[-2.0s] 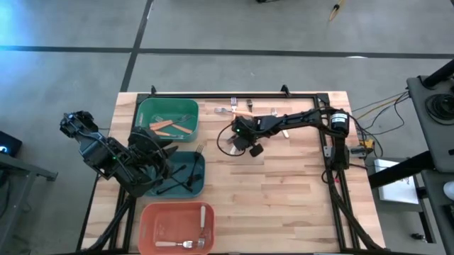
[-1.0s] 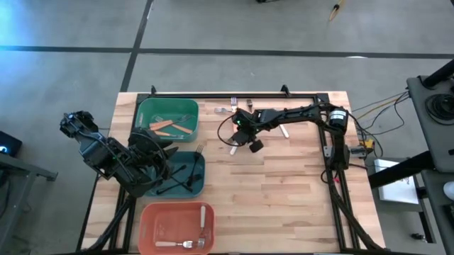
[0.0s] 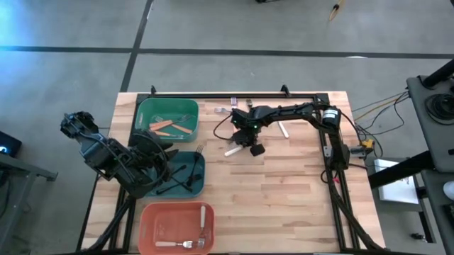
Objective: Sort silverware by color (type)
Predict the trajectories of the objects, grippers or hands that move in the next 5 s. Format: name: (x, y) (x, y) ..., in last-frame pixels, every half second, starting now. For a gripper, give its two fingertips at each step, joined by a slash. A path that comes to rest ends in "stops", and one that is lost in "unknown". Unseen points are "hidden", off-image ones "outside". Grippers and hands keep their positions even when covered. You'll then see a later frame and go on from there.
white-handled fork: (240, 147) (243, 152) (246, 161) (244, 163) (242, 164) stops
robot's left gripper: (173, 144)/(178, 149) (175, 148)/(180, 152) (178, 150)/(182, 155) (183, 155)/(187, 160) (188, 158)/(192, 163) (204, 163)/(207, 169) (212, 167)/(214, 173) (224, 171)/(225, 177) stops
robot's right gripper: (248, 153)/(248, 153) (250, 156)/(250, 156) (247, 158)/(247, 158) (246, 157)/(245, 156) (254, 163)/(253, 160) (259, 158)/(257, 155) (269, 167)/(268, 163) (260, 169)/(260, 164) (257, 170)/(257, 166) (255, 167)/(255, 163) (254, 165)/(254, 161)

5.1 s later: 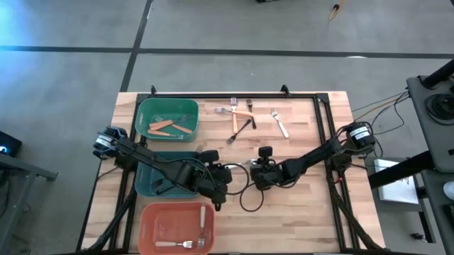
white-handled fork: (240, 165) (240, 165) (240, 165) (240, 165) (241, 165) (241, 165) (241, 165) (242, 165) (242, 165) (230, 175) (204, 198)
robot's left gripper: (227, 170)/(228, 175) (227, 170)/(228, 174) (227, 170)/(228, 174) (227, 170)/(228, 175) (230, 168)/(231, 172) (226, 167)/(230, 176) (225, 166)/(230, 175) (225, 166)/(228, 172) (226, 170)/(227, 171) (224, 170)/(225, 171) (195, 198)/(195, 199)
robot's right gripper: (254, 165)/(254, 161) (253, 164)/(253, 161) (251, 160)/(251, 157) (250, 157)/(250, 156) (251, 160)/(251, 159) (254, 163)/(254, 163) (251, 162)/(251, 162) (251, 162)/(251, 161) (251, 162)/(251, 162) (256, 163)/(256, 159) (272, 153)/(273, 148)

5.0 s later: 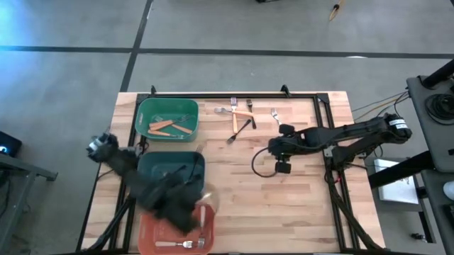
white-handled fork: (204, 198) (182, 224) (177, 227) stops
white-handled fork: (280, 123) (280, 123) (280, 123) (280, 123) (280, 123) (279, 125) (278, 126) (279, 125) (283, 122) (285, 117) (287, 115)
robot's left gripper: (195, 198)/(195, 199) (159, 231)/(162, 235) (176, 214)/(183, 223) (207, 161)/(215, 171) (206, 127)/(216, 136) (206, 121)/(216, 129) (206, 120)/(216, 128) (207, 121)/(216, 129) (207, 125)/(216, 133) (205, 129)/(214, 136) (198, 136)/(208, 141)
robot's right gripper: (272, 153)/(273, 148) (277, 148)/(278, 143) (280, 131)/(283, 126) (279, 123)/(283, 120) (275, 124)/(278, 121) (275, 126)/(276, 126) (274, 124)/(275, 124) (275, 129)/(275, 129) (280, 117)/(280, 117) (281, 111)/(281, 111) (280, 113)/(281, 113)

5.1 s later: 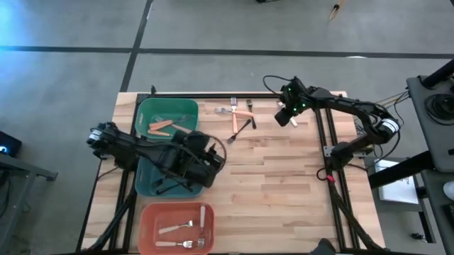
white-handled fork: (287, 114) (287, 113) (287, 112) (280, 114) (269, 117) (264, 113) (259, 103) (256, 98) (254, 99) stops
robot's left gripper: (204, 136)/(213, 142) (222, 121)/(230, 128) (226, 110)/(233, 116) (239, 122)/(245, 128) (242, 123)/(247, 127) (261, 130)/(266, 135) (259, 118)/(264, 121) (252, 112)/(257, 114) (255, 110)/(259, 112) (258, 110)/(261, 111) (259, 110)/(261, 111)
robot's right gripper: (280, 114)/(281, 113) (287, 111)/(291, 109) (283, 111)/(286, 110) (274, 113)/(275, 113) (266, 113)/(266, 113) (263, 112)/(263, 112) (255, 95)/(255, 95) (253, 94)/(253, 94) (252, 94)/(252, 94) stops

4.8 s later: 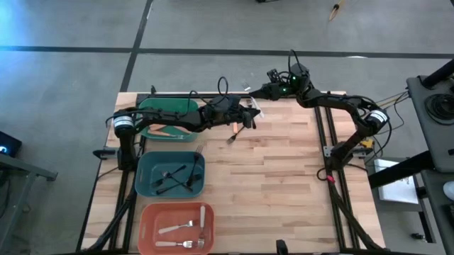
white-handled fork: (253, 100) (253, 100) (250, 100) (248, 99) (234, 122) (203, 180) (180, 224) (174, 236) stops
robot's left gripper: (259, 110)/(260, 111) (259, 110)/(262, 112) (259, 110)/(261, 111) (259, 109)/(259, 109) (237, 118)/(238, 118) (192, 194)/(192, 195) (169, 233)/(170, 234) (165, 226)/(167, 229) (165, 193)/(167, 197) (175, 131)/(178, 134) (172, 107)/(176, 109)
robot's right gripper: (249, 95)/(249, 95) (248, 95)/(248, 95) (246, 96)/(246, 96) (246, 90)/(245, 90) (258, 82)/(256, 81) (262, 85)/(261, 85) (258, 88)/(258, 88) (254, 92)/(255, 92) (260, 108)/(262, 107) (257, 111)/(259, 108) (248, 110)/(249, 106)

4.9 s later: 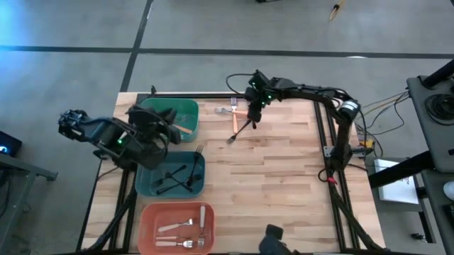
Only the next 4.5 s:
orange-handled fork: (234, 112) (234, 112) (234, 112) (234, 112) (233, 111) (216, 103) (198, 95) (184, 88) (184, 87) (182, 91)
robot's left gripper: (172, 109)/(176, 111) (163, 100)/(166, 101) (153, 94)/(156, 95) (157, 97)/(161, 99) (158, 98)/(161, 100) (156, 97)/(160, 99) (155, 96)/(159, 98) (156, 99)/(159, 101) (161, 112)/(165, 112) (183, 118)/(187, 120)
robot's right gripper: (248, 109)/(249, 106) (245, 114)/(246, 111) (248, 116)/(249, 112) (247, 115)/(248, 110) (248, 118)/(249, 116) (240, 107)/(241, 104) (207, 99)/(207, 96) (196, 103)/(197, 100) stops

